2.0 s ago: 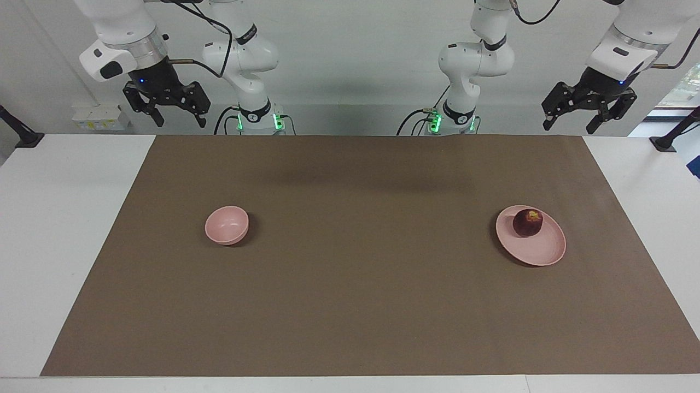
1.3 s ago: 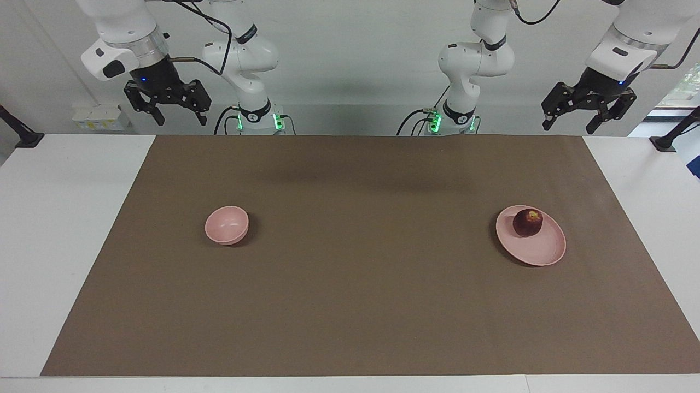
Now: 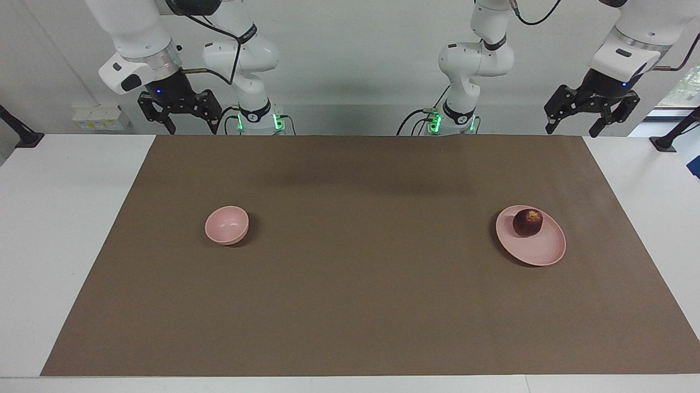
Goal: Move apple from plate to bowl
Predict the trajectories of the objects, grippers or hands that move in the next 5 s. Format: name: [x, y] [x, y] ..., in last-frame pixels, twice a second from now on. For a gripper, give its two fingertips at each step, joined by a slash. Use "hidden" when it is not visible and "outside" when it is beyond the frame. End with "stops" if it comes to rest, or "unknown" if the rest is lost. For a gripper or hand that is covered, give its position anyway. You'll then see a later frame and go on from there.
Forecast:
dark red apple: [527, 223] [527, 223] [527, 223] [527, 223] [527, 223] [528, 224] [529, 221] [513, 216] [471, 219] [432, 213] [417, 203]
robot's left gripper: [551, 131]/[592, 134] [541, 162]/[580, 165] [536, 194]/[570, 195] [523, 218]/[554, 218] [518, 221]/[547, 221] [522, 223]/[542, 223] [528, 221]/[548, 221] [512, 213]/[532, 215] [472, 216]/[490, 220] [426, 209]/[444, 215] [414, 199]/[432, 206]
robot's right gripper: [175, 131]/[213, 130] [210, 137]/[248, 134] [268, 176]/[303, 171] [303, 195]/[335, 192] [310, 197]/[342, 196] [319, 195]/[349, 194] [335, 194]/[363, 195] [367, 190]/[386, 200] [387, 180]/[395, 200] [397, 184]/[404, 205] [395, 188]/[401, 211]

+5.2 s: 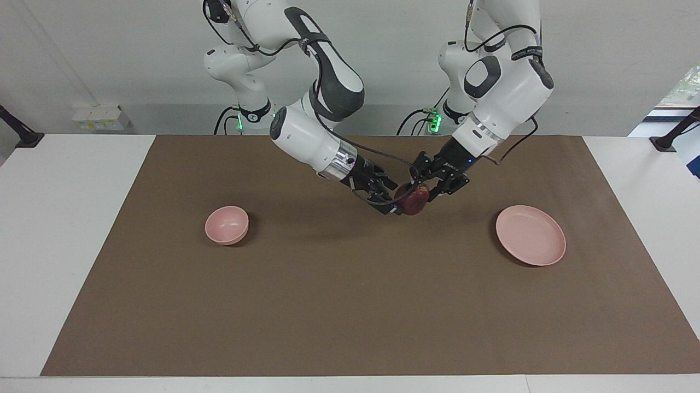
dark red apple: [411, 199] [401, 192] [400, 191] [398, 189] [379, 181] [323, 203] [262, 213] [230, 215] [225, 220] [224, 225] [226, 228]
robot's left gripper: [409, 192]/[426, 200] [395, 184]/[413, 192] [394, 182]/[415, 192] [398, 180]/[427, 193] [433, 192]/[464, 200] [474, 202]/[511, 205] [497, 174]/[537, 177] [515, 141]/[557, 143] [513, 139]/[552, 144] [526, 135]/[565, 140] [527, 132]/[566, 136]
robot's right gripper: [395, 189]/[401, 211] [398, 190]/[404, 209] [399, 192]/[404, 208] [398, 191]/[404, 206] [374, 187]/[386, 199] [317, 209]/[337, 215] [255, 220]/[277, 224] [216, 221]/[238, 224] [214, 222]/[236, 225] [215, 228]/[236, 231] [211, 226]/[241, 230]

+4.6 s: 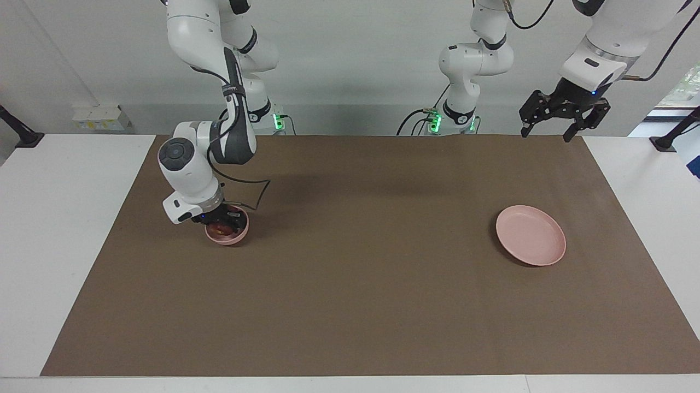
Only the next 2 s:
robot's right gripper: [214, 228]/[237, 231] [209, 224]/[239, 228] [188, 184]/[223, 188] [172, 125]/[211, 127] [174, 125]/[212, 127]

